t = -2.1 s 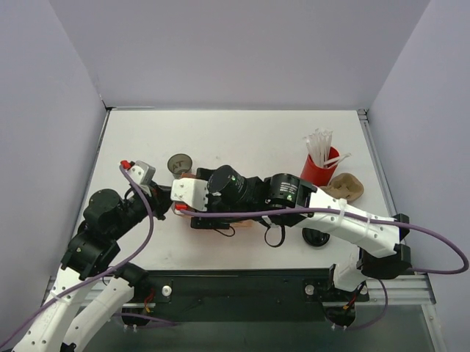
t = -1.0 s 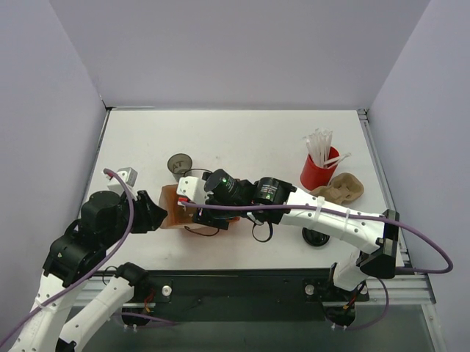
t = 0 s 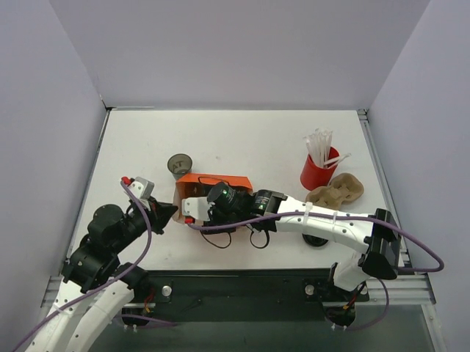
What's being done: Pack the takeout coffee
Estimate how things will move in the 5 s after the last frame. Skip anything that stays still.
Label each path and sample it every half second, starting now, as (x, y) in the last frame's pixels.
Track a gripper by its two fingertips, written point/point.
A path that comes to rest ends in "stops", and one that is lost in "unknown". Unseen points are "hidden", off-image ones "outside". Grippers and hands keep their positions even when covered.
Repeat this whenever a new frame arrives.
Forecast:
robot's left gripper: (177, 206)/(177, 206) (180, 209)/(180, 209) (182, 211)/(182, 211) (183, 213)/(183, 213) (183, 213)/(183, 213) (183, 213)/(183, 213) (185, 213)/(185, 213) (187, 211)/(187, 211) stops
robot's right gripper: (219, 217)/(219, 197) (228, 207)/(227, 187) (227, 213)/(224, 193) (226, 207)/(223, 188) (228, 205)/(225, 186) (233, 202)/(230, 183) (232, 199)/(228, 180) (232, 202)/(228, 184) (230, 198)/(225, 180) stops

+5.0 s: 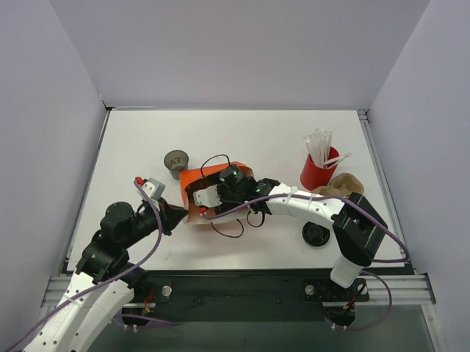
orange paper bag: (217, 194) (216, 193) (217, 191) (218, 189) (220, 186) (218, 179) (215, 170) stops
robot's left gripper: (188, 210)/(188, 210) (188, 208)/(188, 208) (187, 204)/(187, 204) (187, 201)/(187, 201) (188, 195)/(188, 195) (184, 182)/(185, 182) (177, 167)/(185, 168) (158, 150)/(183, 153) (137, 171)/(166, 175) (136, 176)/(165, 180) (137, 176)/(166, 181)
robot's right gripper: (227, 196)/(223, 177) (228, 198)/(224, 176) (230, 201)/(226, 179) (226, 201)/(224, 178) (223, 188)/(223, 167) (219, 158)/(230, 138) (235, 127)/(258, 115) (300, 122)/(320, 121) (345, 144)/(358, 150) (345, 152)/(353, 156) (342, 154)/(348, 157)

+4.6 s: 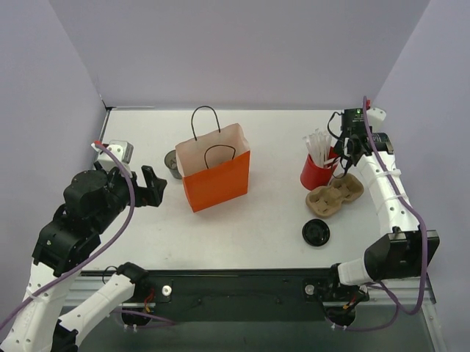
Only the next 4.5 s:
white wrapped straw: (335, 160) (335, 159) (334, 159) (334, 158) (319, 135) (298, 121) (271, 136) (245, 150) (228, 159) (228, 159)
robot's left gripper: (136, 177)/(166, 181) (137, 176)/(166, 181) (139, 175)/(168, 179) (138, 175)/(167, 180) (136, 176)/(165, 183) (134, 176)/(163, 184) (130, 176)/(160, 184) (129, 174)/(159, 181) (139, 165)/(168, 175) (147, 167)/(174, 178)
robot's right gripper: (344, 152)/(352, 156) (342, 154)/(348, 157) (345, 155)/(345, 155) (343, 144)/(343, 144) (348, 113)/(348, 113) (297, 91)/(297, 91) (225, 113)/(225, 113) (211, 131)/(233, 124) (263, 145)/(296, 145) (272, 162)/(302, 164)

